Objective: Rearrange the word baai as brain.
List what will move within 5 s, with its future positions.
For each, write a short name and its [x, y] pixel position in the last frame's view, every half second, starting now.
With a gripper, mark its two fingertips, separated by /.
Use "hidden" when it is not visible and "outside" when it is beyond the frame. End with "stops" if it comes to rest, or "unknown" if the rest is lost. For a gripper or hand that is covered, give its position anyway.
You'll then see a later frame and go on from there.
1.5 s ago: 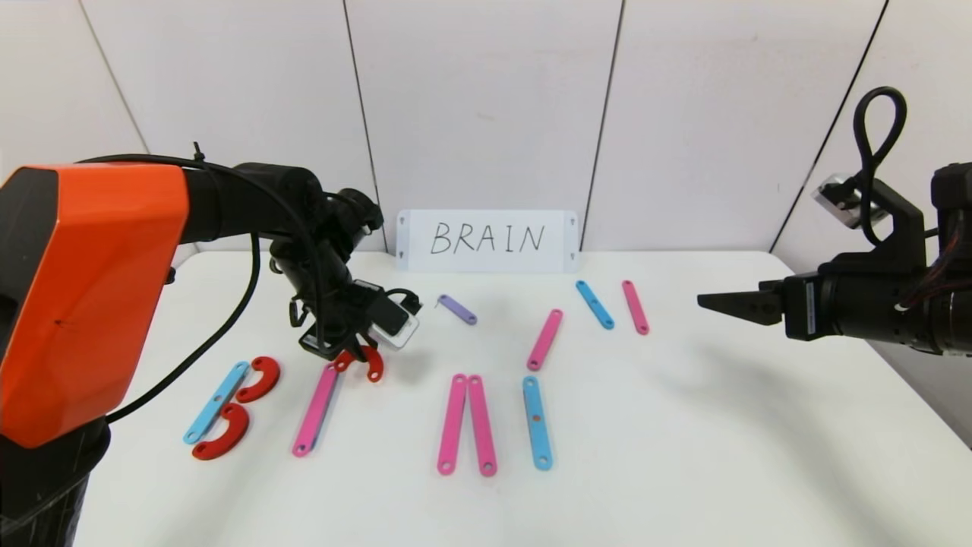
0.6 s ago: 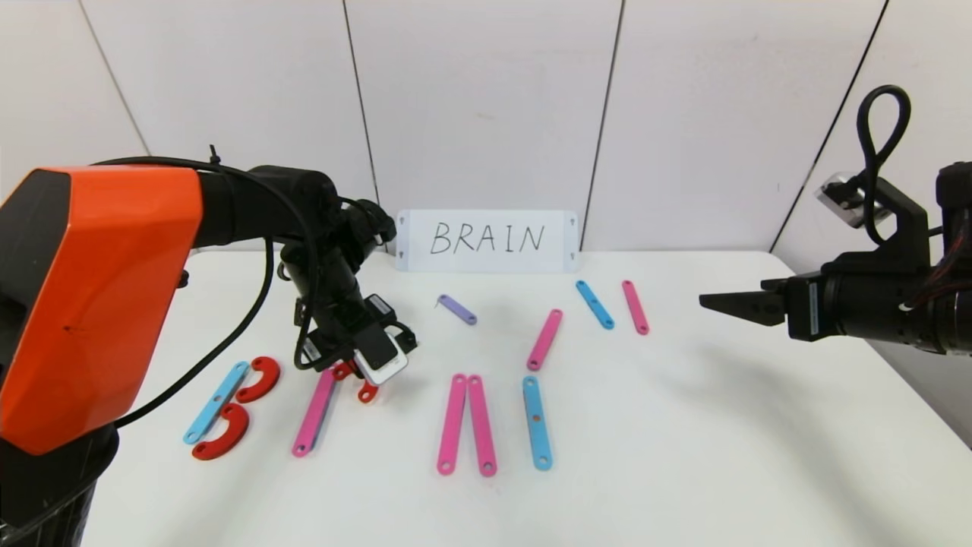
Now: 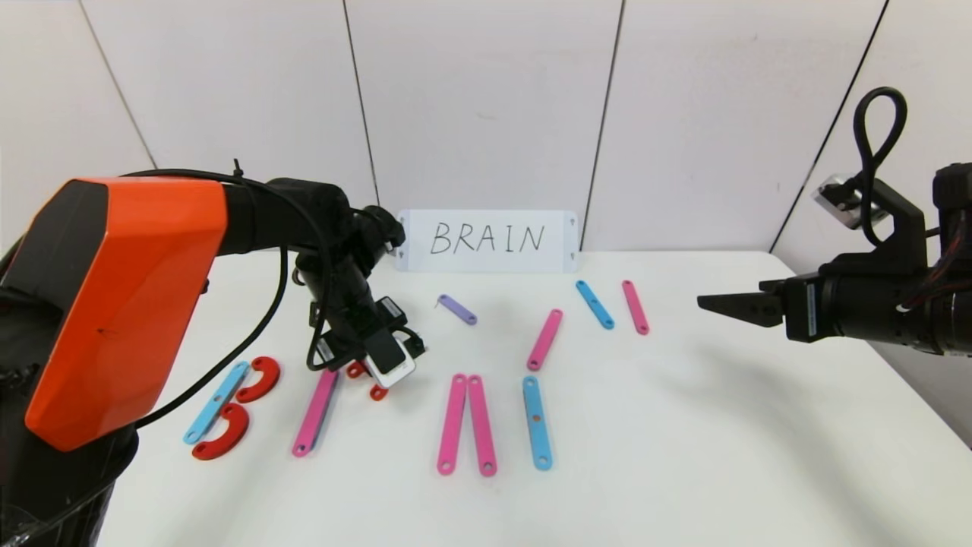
robot's left gripper: [384, 365]/[375, 371] [384, 366]/[376, 372] [388, 359]/[372, 372] [407, 340]/[355, 381] [406, 336]/[365, 395] [387, 336]/[398, 396] [361, 347]/[425, 375] [353, 367]/[431, 353] [347, 381]/[416, 350] stops

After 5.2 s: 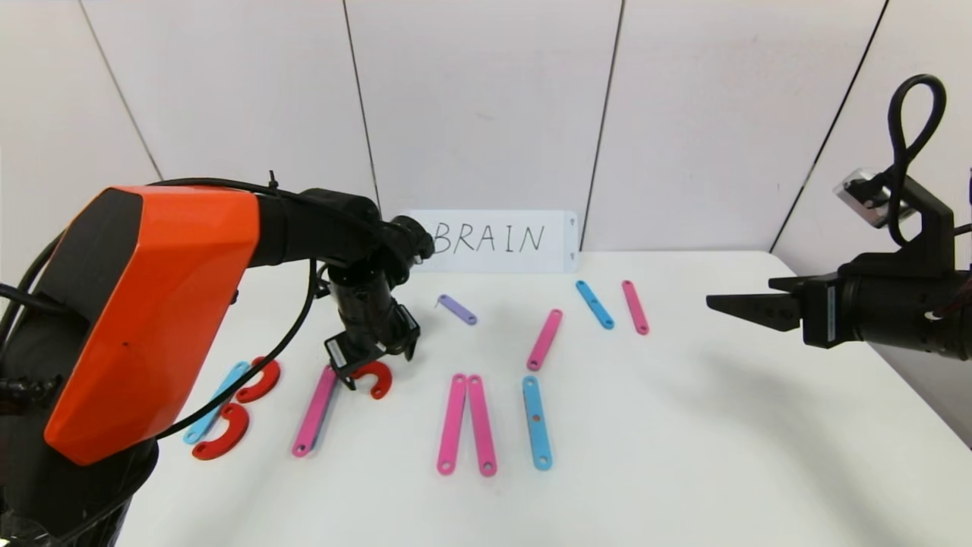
robot's left gripper: [357, 383]/[405, 357] [379, 377]/[388, 372] [376, 377]/[386, 373] [370, 373]/[380, 372] [362, 372]/[371, 373] [361, 381]/[370, 383] [361, 381]/[370, 383] [365, 378]/[373, 380] [357, 377]/[382, 383] [348, 364]/[406, 379] [352, 347]/[411, 361]

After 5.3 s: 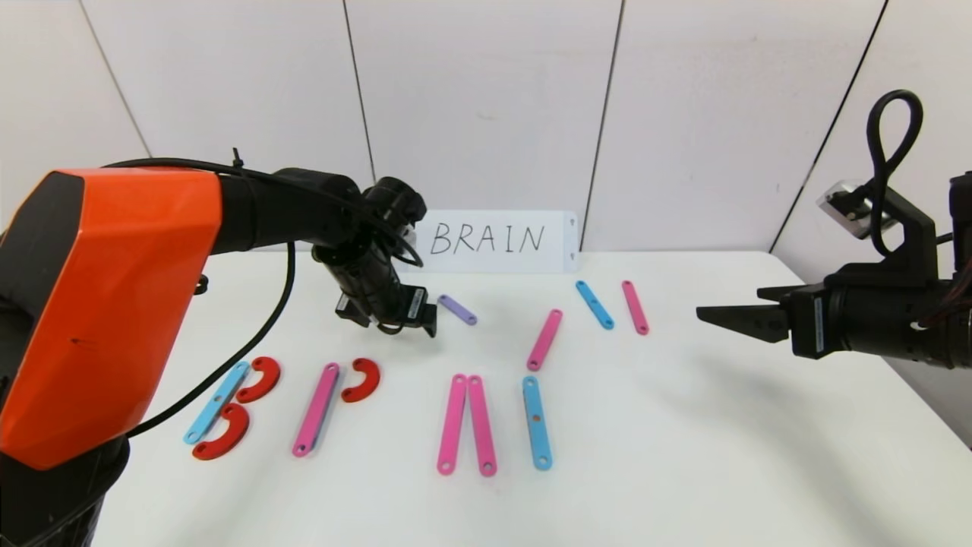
short purple strip: [457, 310] [457, 310] [457, 310] hidden hidden hidden hidden hidden [433, 299] [401, 320] [371, 345]
robot's left gripper: [369, 324]/[430, 332] [398, 306]/[459, 303] [417, 308]/[474, 302] [424, 311]/[479, 304] [422, 314]/[476, 308] [444, 314]/[452, 313] [446, 314]/[451, 314] [444, 311]/[449, 311] [433, 292]/[439, 291] [398, 299]/[404, 298] [368, 342]/[375, 341]
robot's right gripper: [706, 310]/[764, 297] [705, 311]/[763, 297] [706, 312]/[764, 298] [707, 314]/[765, 300] [706, 315]/[764, 301] [705, 317]/[763, 302] [703, 318]/[760, 302] [701, 319]/[759, 303] [700, 318]/[758, 303] [698, 319]/[755, 304] [692, 323]/[748, 309]

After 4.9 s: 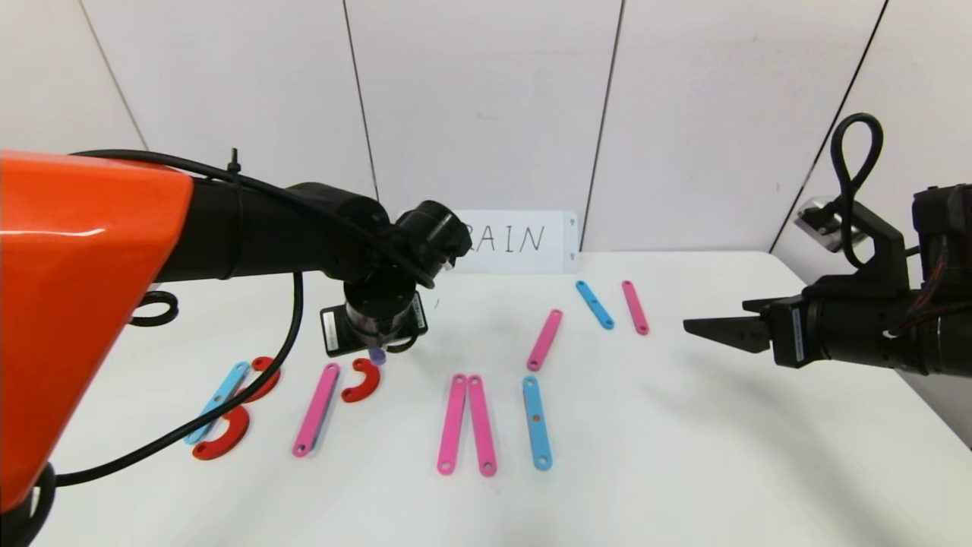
short purple strip: [374, 339] [356, 384] hidden hidden [337, 435] [341, 434] [343, 437] stops
robot's left gripper: [370, 336]/[377, 335] [354, 377]/[362, 375] [351, 420]/[359, 418] [341, 429]/[349, 427] [335, 428]/[343, 426] [340, 426]/[348, 424] [337, 426]/[352, 423] [315, 425]/[382, 408] [310, 419]/[389, 400] [310, 384]/[390, 379] [307, 346]/[381, 345]

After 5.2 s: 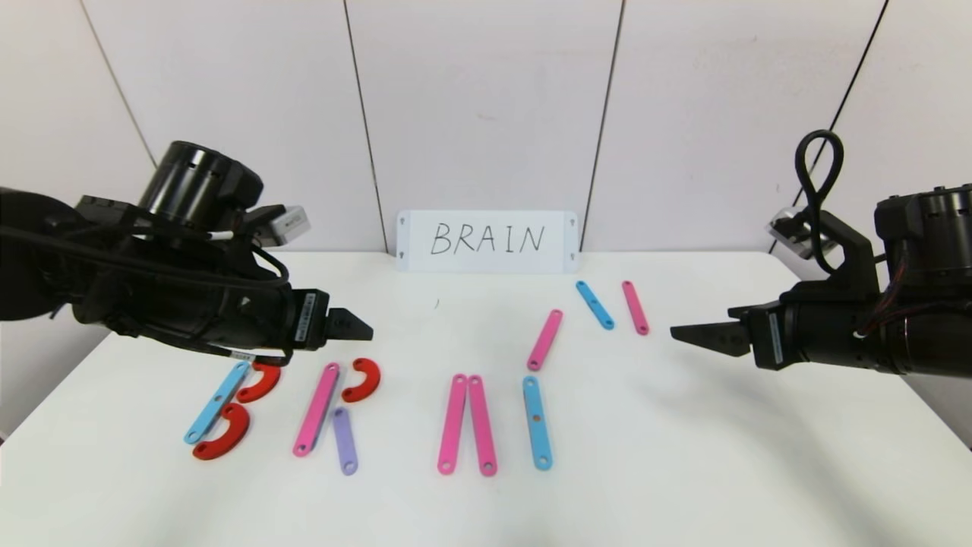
robot's left gripper: [293, 335]/[364, 336] [275, 295]/[332, 299] [248, 280]/[301, 291] [243, 262]/[295, 271] [233, 254]/[286, 261] stops
robot's right gripper: [680, 330]/[735, 315] [677, 327]/[732, 312] [669, 323]/[725, 309] [659, 321]/[718, 307] [609, 295]/[675, 287] [558, 293]/[622, 291] [525, 314]/[586, 313] [515, 331]/[574, 329] [528, 333]/[564, 332] [544, 332]/[553, 332] [545, 331]/[554, 331]

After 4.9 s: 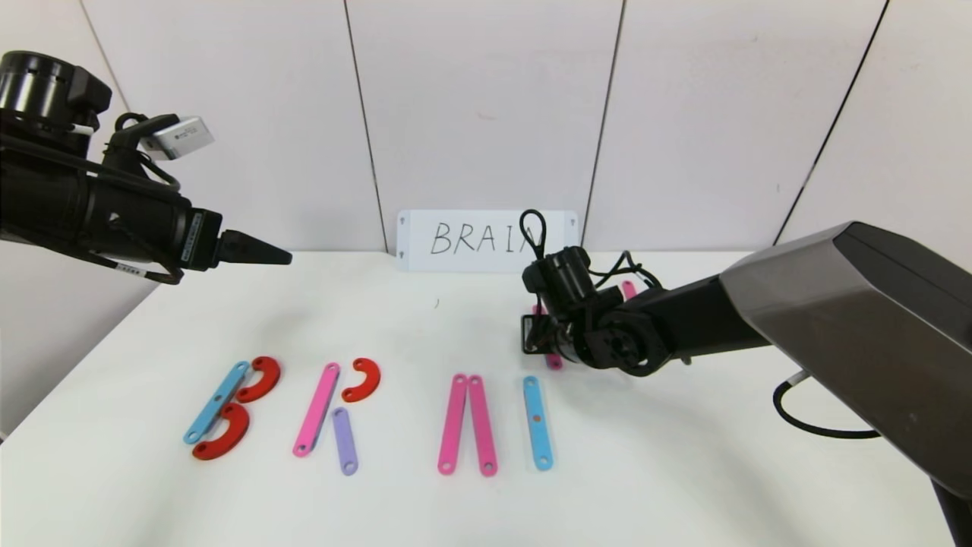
long pink strip: [547, 337] [552, 333] [574, 345] [603, 365] [614, 397] [611, 410] [609, 417] stops
robot's right gripper: [545, 332]/[554, 332] [547, 327]/[556, 327] [567, 322]/[577, 322] [600, 353]/[610, 353] [612, 387]/[623, 388] [609, 397]/[620, 398] [607, 401]/[618, 402] [590, 402]/[633, 404] [575, 401]/[649, 405] [576, 399]/[650, 402] [581, 358]/[653, 352]

